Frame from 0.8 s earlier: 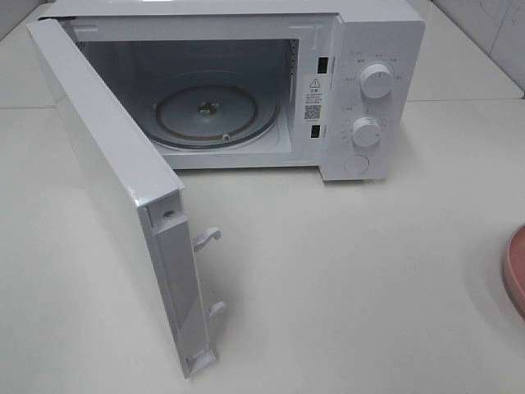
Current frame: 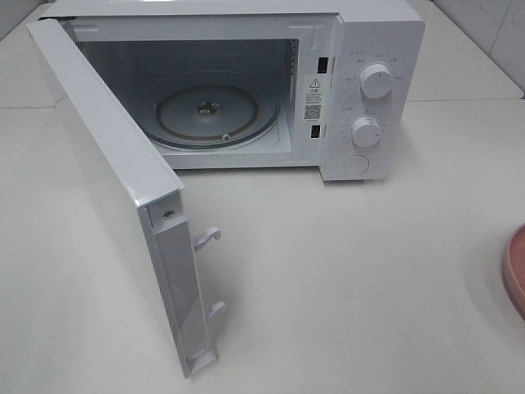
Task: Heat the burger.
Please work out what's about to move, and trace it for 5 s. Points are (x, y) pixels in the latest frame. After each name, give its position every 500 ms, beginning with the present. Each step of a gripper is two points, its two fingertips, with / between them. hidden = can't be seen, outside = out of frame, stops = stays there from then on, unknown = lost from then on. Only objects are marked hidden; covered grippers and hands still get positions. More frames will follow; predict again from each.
white microwave door: (131, 190) (131, 190) (131, 190) (131, 190) (131, 190) (160, 168) (193, 136) (195, 113) (192, 104) stops
black robot gripper: outside outside outside outside (29, 122)/(16, 179) (100, 124)/(84, 176) (141, 104)/(135, 144) (187, 96)/(192, 125) (245, 94)/(259, 121) (277, 113)/(290, 147) (279, 167)/(277, 210)

